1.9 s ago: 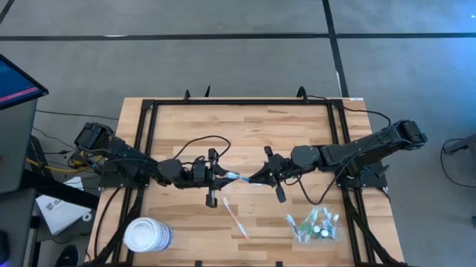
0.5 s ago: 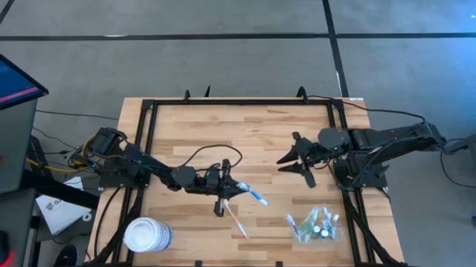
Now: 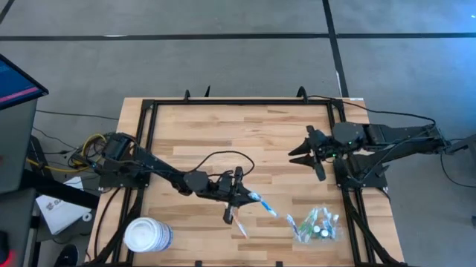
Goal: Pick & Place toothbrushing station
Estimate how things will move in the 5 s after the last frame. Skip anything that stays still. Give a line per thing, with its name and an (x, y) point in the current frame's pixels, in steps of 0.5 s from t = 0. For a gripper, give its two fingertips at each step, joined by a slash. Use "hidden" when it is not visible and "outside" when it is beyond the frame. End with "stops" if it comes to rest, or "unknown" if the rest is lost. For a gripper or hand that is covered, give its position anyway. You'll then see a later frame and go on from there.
blue and white toothbrush: (263, 204) (279, 207) (286, 211) (288, 213) (292, 220) (293, 221) (296, 224) (300, 228) stops
robot's left gripper: (261, 198)/(261, 198) (275, 201)/(275, 201) (283, 205)/(283, 205) (285, 207)/(285, 207) (291, 214)/(291, 214) (292, 217)/(292, 217) (295, 220)/(295, 220) (300, 225)/(300, 225) stops

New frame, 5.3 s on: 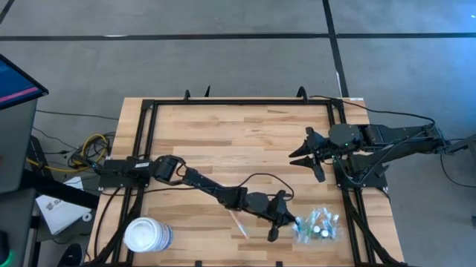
robot's left gripper: (299, 224)/(299, 224) (300, 221)/(299, 225) (300, 220)/(299, 228) (301, 219)/(300, 227) (304, 216)/(302, 225) (295, 210)/(294, 219) (265, 213)/(263, 222) (247, 211)/(246, 218) (237, 209)/(236, 216) (230, 208)/(229, 215) (232, 194)/(233, 200)

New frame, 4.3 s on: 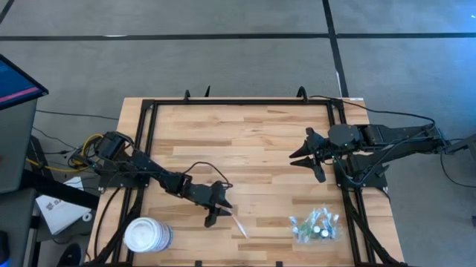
robot's left gripper: (232, 208)/(231, 215) (230, 201)/(230, 207) (230, 194)/(231, 199) (226, 193)/(227, 198) (226, 194)/(227, 198) (222, 201)/(222, 203) (225, 201)/(225, 201) (228, 196)/(228, 196) (235, 198)/(235, 198) stops
robot's right gripper: (290, 164)/(290, 158) (290, 164)/(290, 158) (290, 164)/(290, 158) (290, 164)/(290, 158) (290, 164)/(290, 158) (290, 164)/(290, 158) (290, 164)/(290, 158) (287, 168)/(286, 162) (267, 189)/(266, 184) (255, 203)/(253, 198) (247, 209)/(246, 204)

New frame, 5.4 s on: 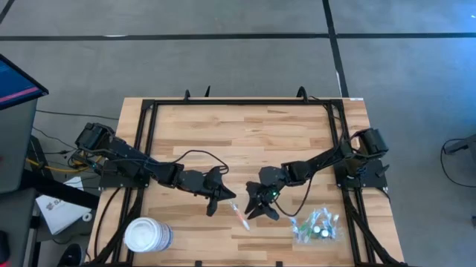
orange and white toothbrush: (239, 214) (239, 214) (239, 214) (241, 215) (243, 217) (244, 219) (247, 221) (255, 223) (268, 223) (287, 224) (307, 225)
robot's right gripper: (248, 218)/(246, 213) (244, 214)/(242, 206) (236, 213)/(233, 205) (232, 214)/(231, 210) (232, 213)/(232, 213) (233, 215)/(233, 215) (239, 222)/(239, 222) (246, 224)/(246, 224) (259, 225)/(259, 225) (278, 228)/(278, 228) (301, 232)/(300, 231)

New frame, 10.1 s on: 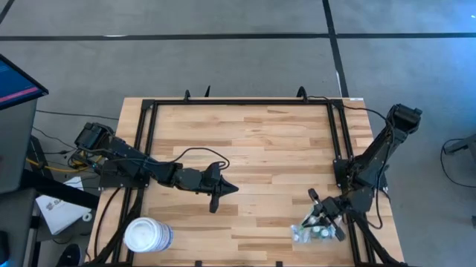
robot's right gripper: (303, 226)/(303, 226) (304, 231)/(303, 229) (306, 233)/(304, 231) (308, 234)/(304, 229) (309, 235)/(305, 229) (306, 232)/(306, 231) (299, 232)/(299, 232) (303, 235)/(302, 234) (305, 237)/(301, 232) (306, 230)/(302, 225) (304, 220)/(301, 215)

